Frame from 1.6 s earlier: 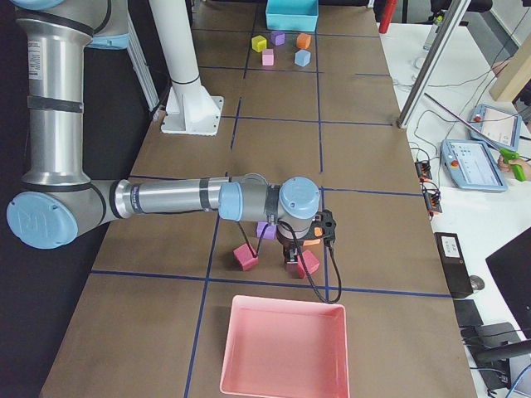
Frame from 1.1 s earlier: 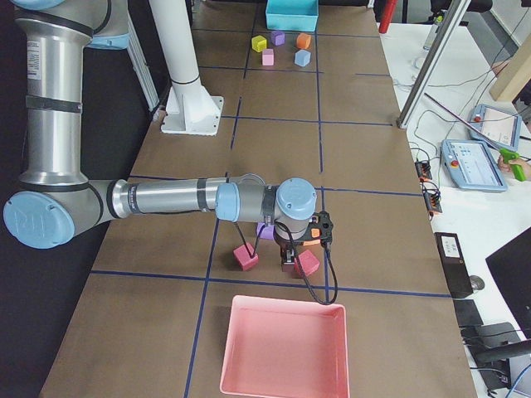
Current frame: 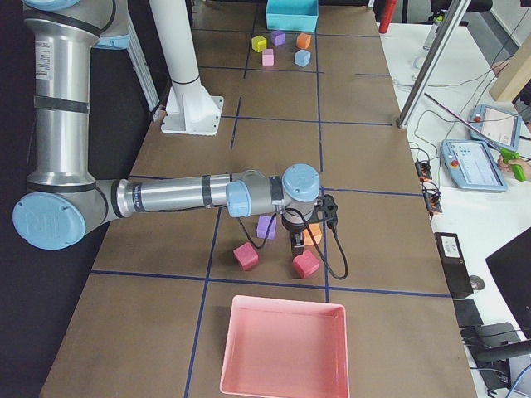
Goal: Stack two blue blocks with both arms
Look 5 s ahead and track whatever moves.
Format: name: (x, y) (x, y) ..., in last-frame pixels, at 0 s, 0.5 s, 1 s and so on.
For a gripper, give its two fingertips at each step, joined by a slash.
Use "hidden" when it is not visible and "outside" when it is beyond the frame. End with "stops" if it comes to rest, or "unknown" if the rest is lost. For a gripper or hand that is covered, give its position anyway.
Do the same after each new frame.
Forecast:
light blue block: hidden hidden (292, 192) (292, 193) (292, 193) (293, 194) (294, 175) (296, 139) (297, 116) (294, 116) (291, 115)
robot's right gripper: (291, 221)/(295, 248) (303, 189)/(305, 212) (303, 174)/(308, 193) (295, 178)/(301, 196) (290, 183)/(297, 200) (289, 189)/(295, 204) (292, 184)/(296, 195) (297, 134)/(299, 144) (296, 113)/(295, 121) (293, 114)/(292, 122) (290, 115)/(289, 123)

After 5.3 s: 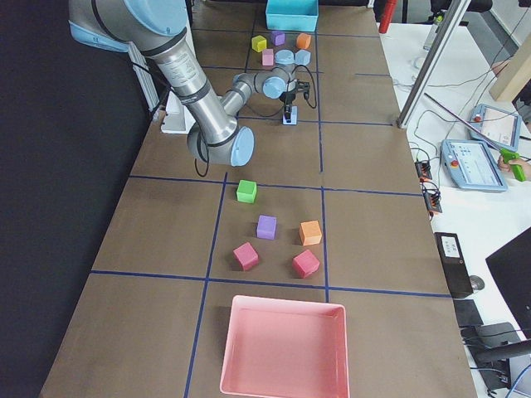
robot's left gripper: outside outside (297, 12)/(296, 17) (296, 34)/(300, 40) (301, 42)/(308, 49) (301, 51)/(309, 58) stops
robot's right gripper: (289, 115)/(288, 122) (290, 108)/(290, 119) (294, 96)/(293, 112) (291, 108)/(289, 125) (290, 113)/(288, 130) (290, 113)/(287, 130) (288, 113)/(286, 129) (287, 113)/(285, 130) stops

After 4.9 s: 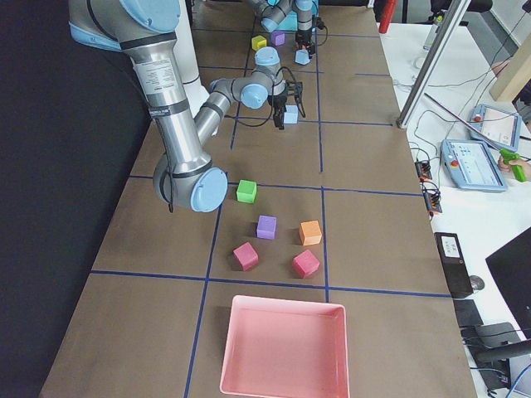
light blue block: (302, 58) (302, 58) (301, 58) (301, 59) (300, 64) (300, 70) (293, 86) (291, 98) (291, 102) stops
robot's left gripper: (300, 51)/(309, 59) (301, 48)/(310, 56) (298, 48)/(306, 57) (295, 53)/(304, 62) (297, 58)/(302, 64) (297, 68)/(300, 73) (287, 87)/(287, 93) (289, 99)/(288, 107) (289, 101)/(288, 109) stops
robot's right gripper: (284, 113)/(282, 129) (281, 112)/(279, 128) (281, 112)/(278, 128) (280, 112)/(277, 128) (279, 112)/(276, 128) (276, 117)/(274, 134) (277, 123)/(274, 139) (276, 128)/(273, 144) stops

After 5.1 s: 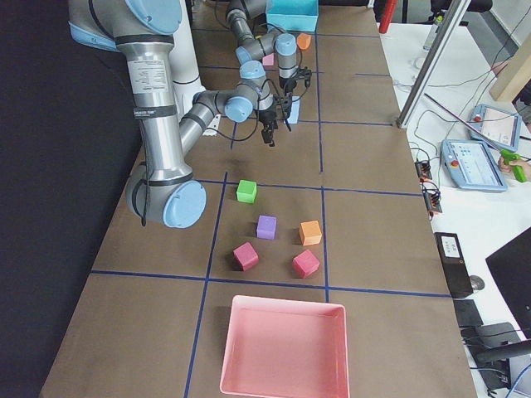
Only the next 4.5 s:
robot's left gripper: (290, 105)/(289, 112) (291, 98)/(290, 110) (296, 74)/(295, 85) (301, 40)/(298, 50) (309, 4)/(302, 14) outside outside outside stops
robot's right gripper: (276, 130)/(273, 146) (276, 130)/(273, 146) (276, 130)/(273, 146) (280, 135)/(278, 151) (287, 162)/(288, 183) (279, 211)/(282, 238) (274, 224)/(277, 251) stops

